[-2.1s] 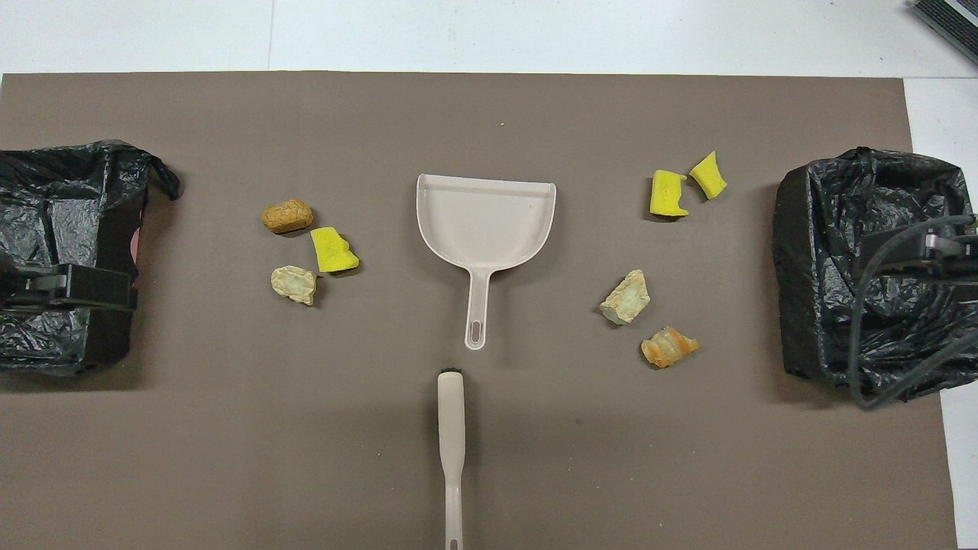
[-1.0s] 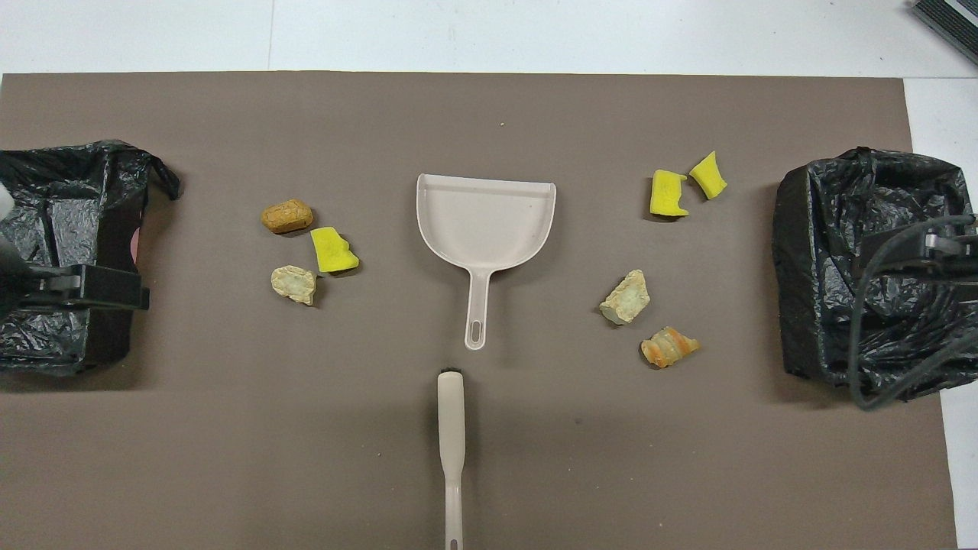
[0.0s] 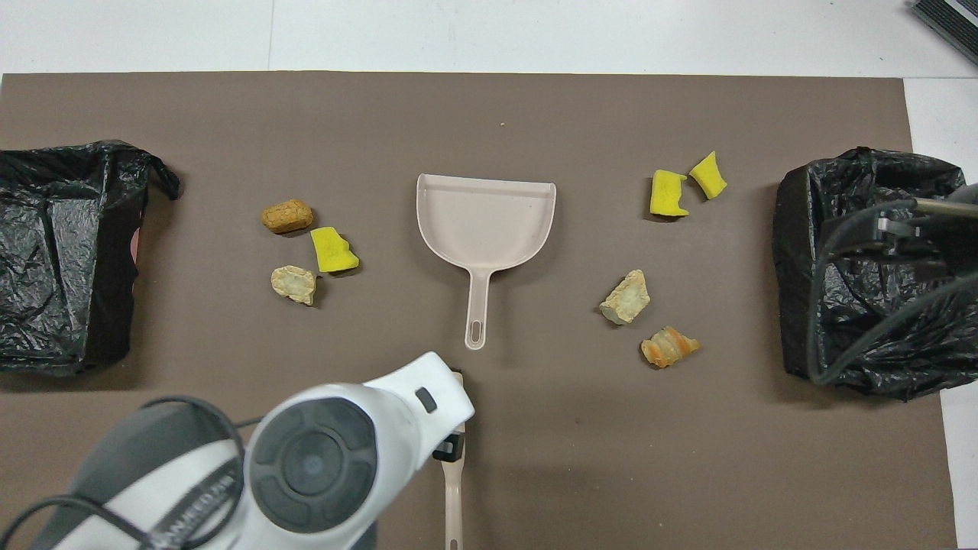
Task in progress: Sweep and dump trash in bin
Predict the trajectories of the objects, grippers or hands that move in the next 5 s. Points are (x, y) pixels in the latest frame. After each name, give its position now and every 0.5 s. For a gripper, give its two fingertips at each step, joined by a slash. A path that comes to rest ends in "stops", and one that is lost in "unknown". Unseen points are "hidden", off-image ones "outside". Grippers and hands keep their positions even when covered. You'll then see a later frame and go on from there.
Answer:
beige dustpan: (484, 238) (484, 238) (484, 238) (484, 238) (484, 238) (484, 238) (484, 238) (477, 228) (469, 217) (456, 220) (475, 231)
beige hand brush: (452, 455) (452, 455) (452, 455) (449, 457) (411, 455) (316, 408) (211, 293) (218, 262) (236, 239) (268, 269) (243, 279)
brown potato-like nugget: (286, 217) (286, 217) (286, 217) (286, 217) (286, 217) (286, 217) (286, 217) (286, 217) (286, 217) (310, 224) (317, 226)
pale pastry piece: (293, 284) (293, 284) (293, 284) (293, 284) (293, 284) (293, 284) (293, 284) (293, 284) (293, 284) (309, 291) (318, 297)
robot's left gripper: (437, 435)/(366, 423) (477, 505)/(419, 491) (486, 517)/(430, 503) (464, 512)/(446, 508) (423, 513)/(406, 510) (322, 475)/(303, 476) (223, 344)/(203, 348) (199, 264)/(180, 265) (236, 269)/(218, 267) (266, 316)/(249, 314) (247, 320)/(229, 322)
robot's right gripper: (912, 267)/(820, 252) (739, 216)/(663, 202) (597, 218)/(530, 207) (518, 251)/(458, 246) (501, 264)/(445, 260) (510, 289)/(456, 287) (497, 295)/(450, 294) (484, 296)/(465, 296) (485, 283)/(465, 286) (516, 269)/(500, 281) (546, 251)/(537, 269)

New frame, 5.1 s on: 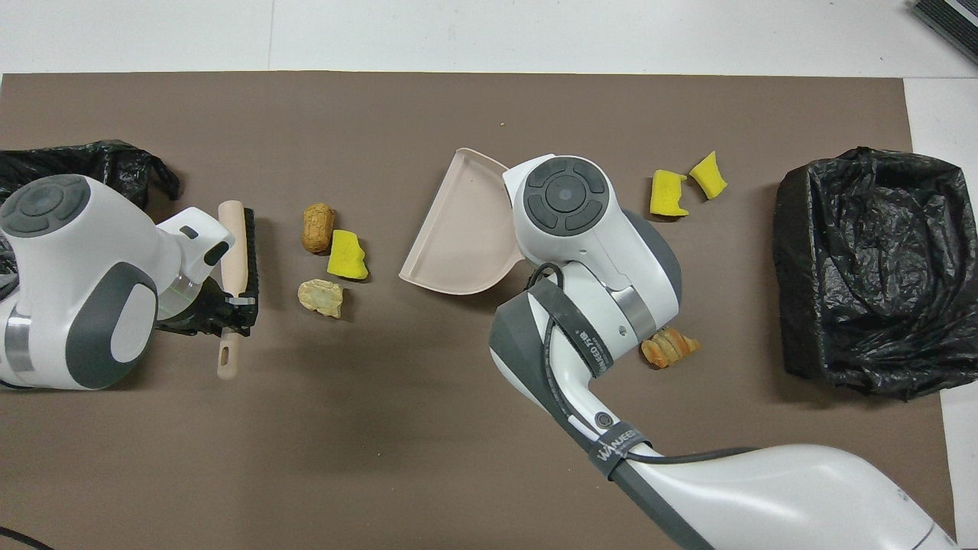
beige dustpan: (480, 234) (486, 253) (483, 260) (480, 260) (479, 259) (480, 259) (484, 261) (488, 263) (495, 263) (518, 245) (575, 228)
beige hand brush: (235, 281) (281, 299) (349, 297) (345, 267) (318, 229) (317, 218) (354, 247) (391, 275) (393, 298) (406, 349) (455, 414)
brown potato-like nugget: (318, 226) (318, 226) (364, 211) (378, 208) (380, 210) (394, 216) (429, 230) (464, 244) (490, 251) (516, 232) (575, 213)
yellow sponge piece: (347, 255) (347, 255) (390, 254) (416, 261) (435, 270) (450, 278) (461, 284) (471, 291) (482, 293) (507, 277) (568, 261)
pale pastry piece: (319, 298) (330, 298) (387, 300) (412, 302) (426, 304) (436, 306) (442, 308) (448, 309) (455, 309) (478, 294) (537, 280)
robot's left gripper: (245, 326)/(228, 329) (293, 344)/(277, 347) (358, 341)/(342, 343) (423, 341)/(407, 342) (345, 293)/(327, 291) (303, 249)/(288, 245) (341, 284)/(326, 278) (409, 336)/(394, 331) (395, 341)/(378, 341) (415, 401)/(396, 401) (467, 470)/(449, 471)
robot's right gripper: (553, 250)/(545, 268) (562, 249)/(560, 268) (549, 245)/(549, 264) (547, 244)/(548, 263) (546, 243)/(547, 262) (547, 243)/(547, 262) (556, 249)/(557, 267) (557, 249)/(558, 267) (566, 244)/(568, 263) (590, 224)/(592, 243) (661, 206)/(663, 226)

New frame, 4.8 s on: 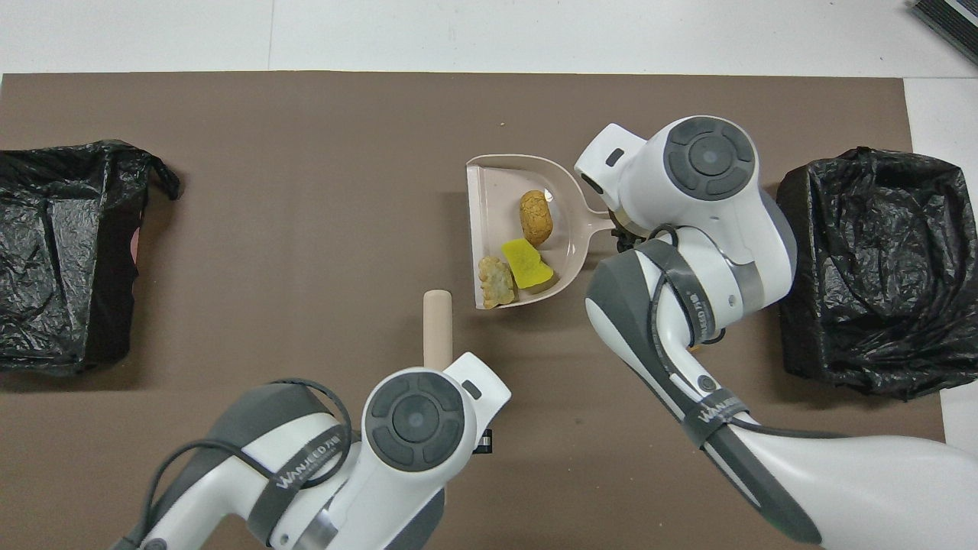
beige dustpan: (535, 229) (631, 228) (765, 240) (918, 269) (955, 258) (936, 251) (954, 247) (974, 230) (969, 220) (965, 205) (928, 182)
beige hand brush: (437, 390) (459, 425) (459, 431) (455, 423) stops
brown potato-like nugget: (535, 215) (631, 214) (767, 226) (924, 253) (958, 246) (901, 241) (837, 254) stops
yellow sponge piece: (526, 263) (623, 262) (756, 276) (914, 307) (946, 298) (915, 289) (917, 291) (920, 282) (891, 286) (903, 283) hidden
pale pastry piece: (495, 281) (592, 280) (723, 292) (880, 324) (907, 311) (864, 300) (837, 295) stops
robot's left gripper: (449, 444)/(430, 444) (466, 485)/(449, 485) (476, 481)/(459, 483) (470, 470)/(454, 471) (471, 461)/(450, 463) (487, 444)/(429, 452) (429, 352)/(370, 363) (331, 308)/(266, 315) (242, 300)/(170, 302) (224, 294)/(150, 296) (224, 295)/(151, 296)
robot's right gripper: (619, 210)/(621, 230) (716, 211)/(718, 231) (859, 216)/(860, 237) outside outside outside outside outside outside outside outside

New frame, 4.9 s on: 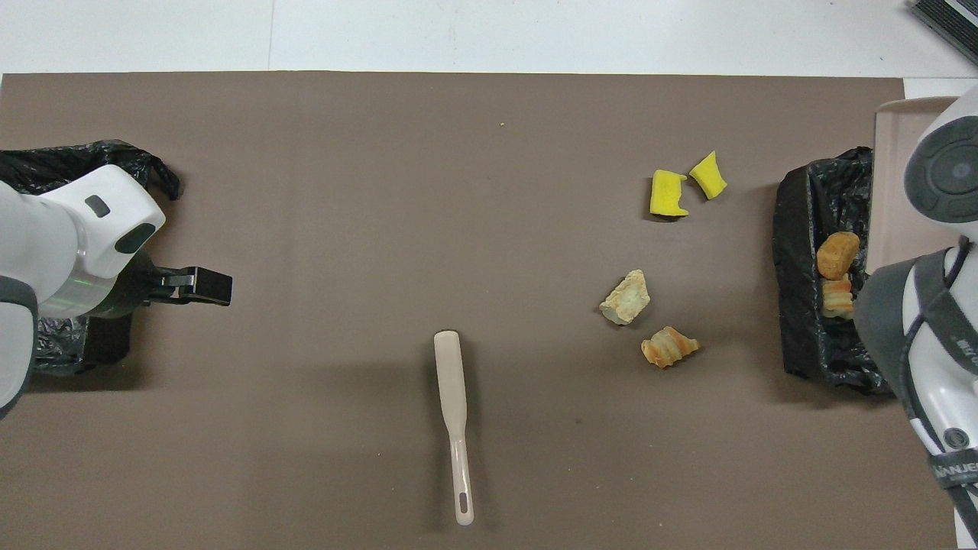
beige dustpan: (951, 186) (841, 161) (756, 128) (648, 117) (549, 122) (478, 162) (446, 190) (444, 202) (449, 208) stops
robot's left gripper: (224, 295)/(151, 296) (223, 295)/(149, 296) (150, 278)/(58, 278) (136, 258)/(45, 261) (139, 253)/(49, 255) (163, 219)/(80, 223) (172, 210)/(90, 213) (172, 210)/(90, 213) (173, 192)/(92, 195) (190, 160)/(111, 165) (307, 137)/(237, 147)
robot's right gripper: outside (962, 181)/(947, 205) (833, 178)/(811, 195) (688, 165)/(665, 174) (560, 188)/(539, 189) (493, 227)/(473, 228) (460, 252)/(441, 254) (456, 261)/(437, 262) (465, 253)/(439, 255) (469, 237)/(432, 233) (529, 223)/(466, 209)

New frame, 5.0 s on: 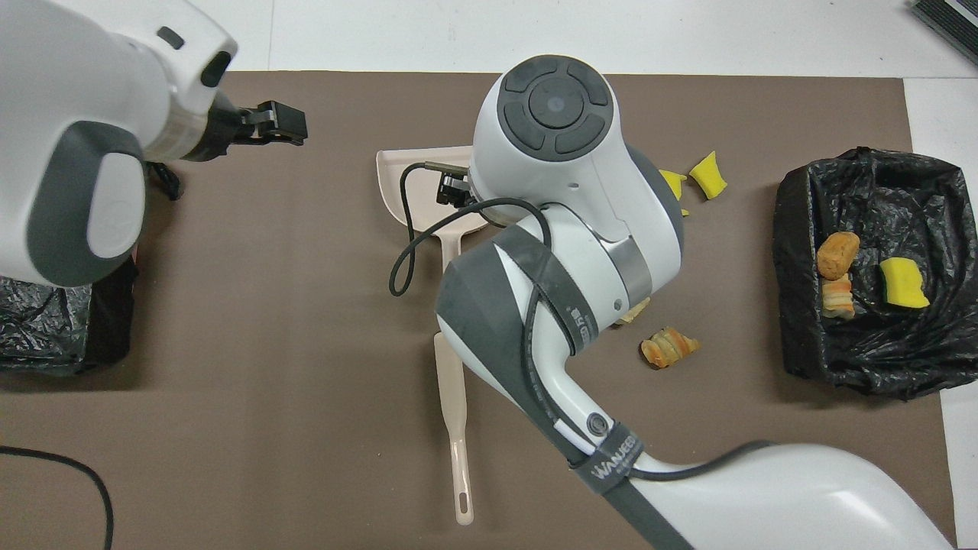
beige dustpan: (449, 208) (449, 208) (449, 208) (449, 208) (448, 206) (429, 167) (385, 175) (371, 204) (366, 230) (375, 242) (394, 249)
beige hand brush: (454, 420) (454, 420) (454, 420) (454, 420) (454, 420) (454, 420) (454, 420) (456, 414) (472, 403) (526, 383) (593, 375)
robot's left gripper: (299, 136)/(228, 146) (432, 173)/(369, 182) (464, 209)/(404, 213) (490, 261)/(435, 259) (462, 254)/(435, 254) (413, 225)/(395, 218) (322, 217)/(310, 200) (285, 238)/(278, 220) (295, 257)/(289, 239) (306, 268)/(301, 250) (326, 274)/(321, 256)
robot's right gripper: (527, 221)/(467, 207) (535, 280)/(467, 268) (526, 335)/(459, 326) (515, 400)/(448, 397) (505, 445)/(440, 448) (482, 469)/(421, 476) (483, 472)/(428, 479) (472, 473)/(444, 477) (476, 453)/(460, 454) (528, 441)/(511, 439) (592, 435)/(574, 430)

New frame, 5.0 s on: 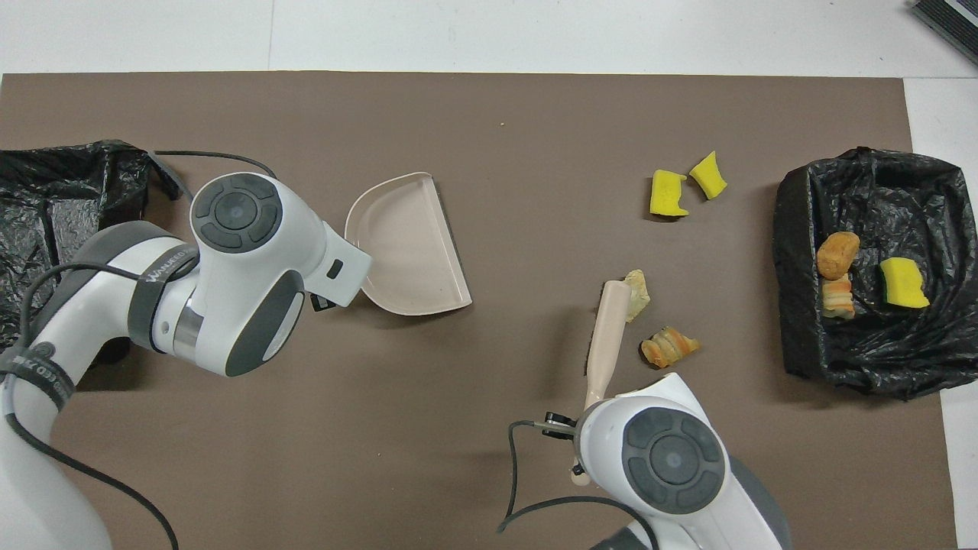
beige dustpan: (397, 251) (444, 277) (451, 284) stops
beige hand brush: (599, 374) (668, 365) (724, 373) (690, 378) (655, 348) (617, 297) (563, 306) (503, 333) (504, 331) (576, 298) (689, 249)
pale bread wedge: (625, 298) (625, 298) (625, 298) (625, 298) (613, 284) (585, 262) (528, 272) (472, 297) (456, 309) stops
orange striped croissant piece: (668, 347) (668, 347) (667, 347) (661, 346) (639, 324) (603, 291) (554, 299) (514, 315) stops
robot's left gripper: (330, 276)/(325, 258) (382, 308)/(376, 290) (387, 317)/(380, 299) stops
robot's right gripper: (597, 435)/(579, 430) (658, 420)/(641, 414) (719, 431)/(701, 425) (685, 455)/(668, 449) (645, 404)/(630, 398) (610, 344)/(594, 340) (562, 361)/(546, 359) (508, 396)/(491, 397) (500, 388)/(483, 391) (593, 354)/(577, 357) (718, 303)/(702, 308)

